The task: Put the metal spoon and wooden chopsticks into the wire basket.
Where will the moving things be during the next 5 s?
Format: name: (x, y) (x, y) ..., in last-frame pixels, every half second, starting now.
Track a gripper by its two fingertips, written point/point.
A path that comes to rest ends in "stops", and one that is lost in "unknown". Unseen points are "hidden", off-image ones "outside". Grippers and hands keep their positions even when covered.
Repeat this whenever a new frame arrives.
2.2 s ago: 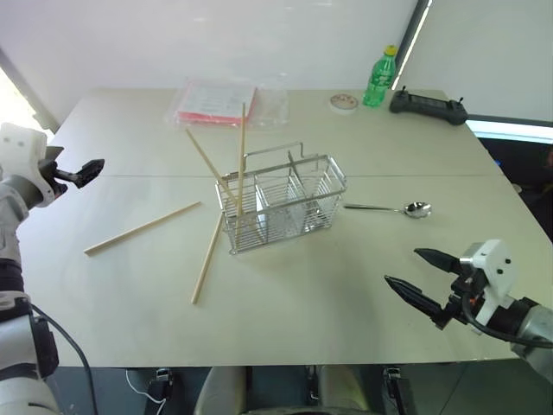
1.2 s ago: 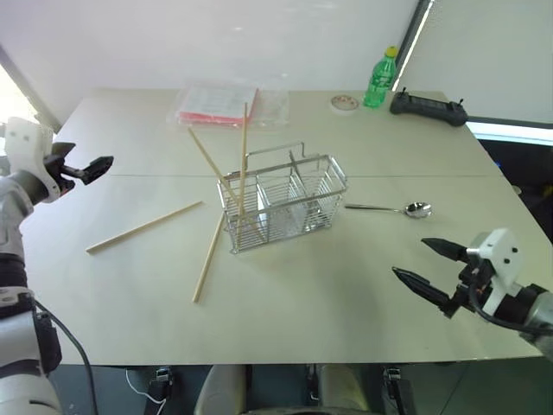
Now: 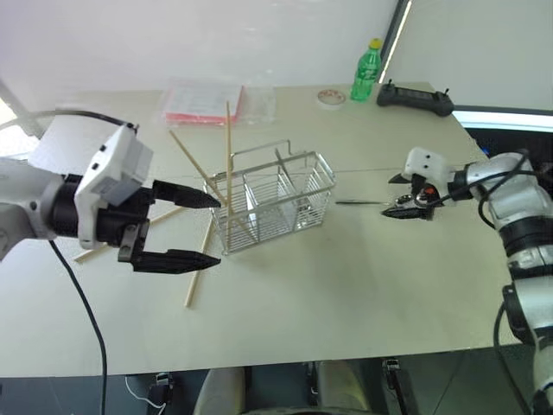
metal spoon: (381, 203) (379, 203) (376, 203) (382, 206) (381, 186) (314, 86) (311, 129) (307, 173) (306, 182) (312, 182) (314, 182)
left gripper: (221, 261)/(221, 205) (234, 250)/(232, 194) (237, 241)/(234, 184) (237, 222)/(233, 166) (237, 199)/(231, 147) (239, 185)/(230, 134) (235, 176)/(224, 126) (230, 168)/(218, 118) (157, 179)/(147, 141) (167, 209)/(159, 178) (186, 216)/(177, 187)
right gripper: (381, 213)/(388, 182) (374, 212)/(383, 189) (375, 209)/(380, 199) (381, 208)/(384, 204) (378, 193)/(381, 188) (314, 106)/(318, 101) (325, 114)/(342, 100) (337, 121)/(365, 99) (379, 194)/(397, 152) (367, 248)/(384, 203) (368, 281)/(383, 230)

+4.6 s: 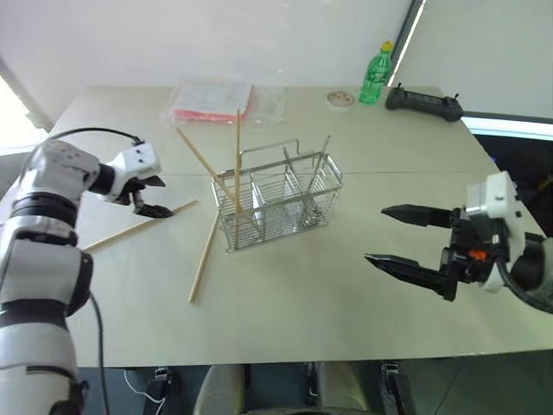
metal spoon: (314, 182) (314, 182) (314, 182) (314, 182) (315, 182) (315, 182) (317, 182) (317, 182) (321, 183) (327, 183) (326, 183)
wooden chopstick: (138, 227) (138, 227) (140, 222) (143, 176) (187, 47) (247, 71) (258, 133) (260, 167) (262, 175) (269, 175) (268, 175)
left gripper: (174, 214)/(166, 185) (189, 216)/(180, 188) (189, 205)/(183, 190) (188, 195)/(185, 191) outside (268, 16)/(264, 13) (274, 66)/(270, 62) (279, 74)/(260, 64) (216, 89)/(184, 75) (176, 146)/(145, 135) (201, 172)/(176, 159)
right gripper: (364, 256)/(381, 211) (369, 288)/(384, 234) (368, 288)/(382, 234) (369, 289)/(382, 234) (370, 287)/(385, 234) (373, 279)/(390, 229) (374, 267)/(392, 218) (374, 259)/(391, 211) (369, 256)/(386, 209) (362, 256)/(379, 210) (361, 255)/(379, 210)

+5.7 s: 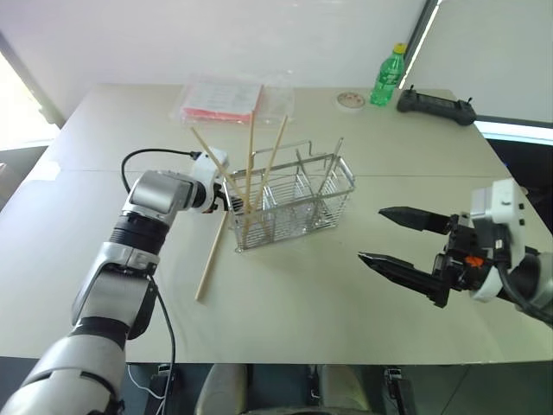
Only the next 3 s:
wooden chopstick: (213, 252) (187, 247) (127, 169) (183, 96) (237, 78) (260, 141) (258, 182)
left gripper: (236, 208)/(220, 192) (228, 212)/(225, 207) (112, 121)/(108, 115) outside outside (276, 47)/(267, 40) (270, 72)/(242, 53)
right gripper: (358, 254)/(378, 211) (359, 251)/(380, 207) (359, 248)/(380, 205) (359, 248)/(380, 205) (359, 248)/(380, 207) (361, 245)/(383, 205) (369, 234)/(390, 194)

